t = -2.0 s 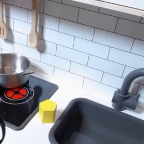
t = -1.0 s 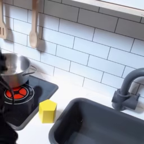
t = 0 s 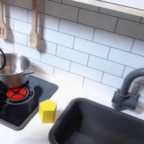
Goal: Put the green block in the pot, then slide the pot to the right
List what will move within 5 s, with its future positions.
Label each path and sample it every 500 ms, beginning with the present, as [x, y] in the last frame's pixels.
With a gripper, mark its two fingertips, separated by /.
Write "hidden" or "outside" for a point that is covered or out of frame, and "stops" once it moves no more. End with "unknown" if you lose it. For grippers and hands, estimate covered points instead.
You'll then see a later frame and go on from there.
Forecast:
black robot gripper: [0, 111]/[0, 105] [0, 100]/[0, 93] [0, 93]/[0, 87] outside outside outside outside outside [0, 89]/[0, 82] [0, 91]/[0, 84] [0, 95]/[0, 88]

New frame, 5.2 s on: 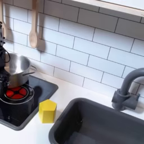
green block: hidden hidden hidden hidden hidden hidden hidden hidden [1, 56] [2, 57] [6, 62]
black robot gripper: [0, 97]/[0, 90] [1, 97]/[0, 91] [1, 91]/[0, 85] [1, 85]/[0, 80] [0, 79]/[0, 75] [2, 66]/[0, 62] [4, 62]/[0, 58] [6, 62]/[0, 57] [9, 62]/[0, 57] [11, 62]/[0, 58] [13, 64]/[0, 59]

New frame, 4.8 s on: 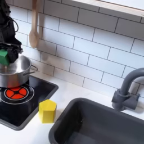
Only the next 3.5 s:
green block: [3, 58] [10, 67] [14, 73] [15, 76] [16, 79] [18, 84] [21, 89] [23, 92]
steel pot: [11, 70] [11, 70] [11, 70] [12, 72] [14, 76] [16, 81] [20, 85] [22, 89]
black robot gripper: [12, 63]/[0, 58] [14, 66]/[0, 60] [17, 71]/[1, 64] [19, 77]/[2, 70] [22, 82]/[4, 75] [24, 87]/[7, 80] [29, 92]/[11, 85] [31, 95]/[14, 87]

